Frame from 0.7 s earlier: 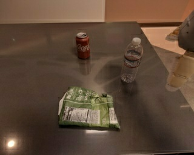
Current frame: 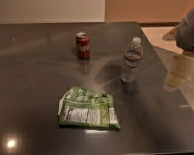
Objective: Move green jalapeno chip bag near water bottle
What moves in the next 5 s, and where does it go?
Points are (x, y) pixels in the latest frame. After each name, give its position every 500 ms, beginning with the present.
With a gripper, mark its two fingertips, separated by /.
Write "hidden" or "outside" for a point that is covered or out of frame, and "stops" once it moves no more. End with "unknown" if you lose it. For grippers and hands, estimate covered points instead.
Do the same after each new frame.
green jalapeno chip bag: (88, 109) (88, 109) (88, 109) (88, 109) (88, 109) (88, 109) (88, 109) (86, 107) (84, 105) (85, 103) (95, 99)
robot gripper: (168, 89)/(164, 38) (156, 93)/(152, 41) (140, 102)/(137, 49) (129, 112)/(127, 59) (124, 119)/(122, 67) (120, 124)/(120, 74) (116, 130)/(117, 81) (113, 121)/(113, 88) (109, 112)/(109, 95) (109, 105)/(108, 99) (118, 99)/(117, 93)

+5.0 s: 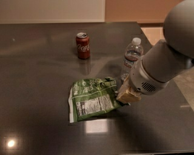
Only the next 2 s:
green jalapeno chip bag: (95, 99) (109, 96) (120, 93) (127, 92) (128, 94)
robot gripper: (118, 99)/(117, 93) (132, 96)/(130, 90) (142, 93)/(141, 88) (149, 93)/(148, 86) (149, 97)/(150, 84)

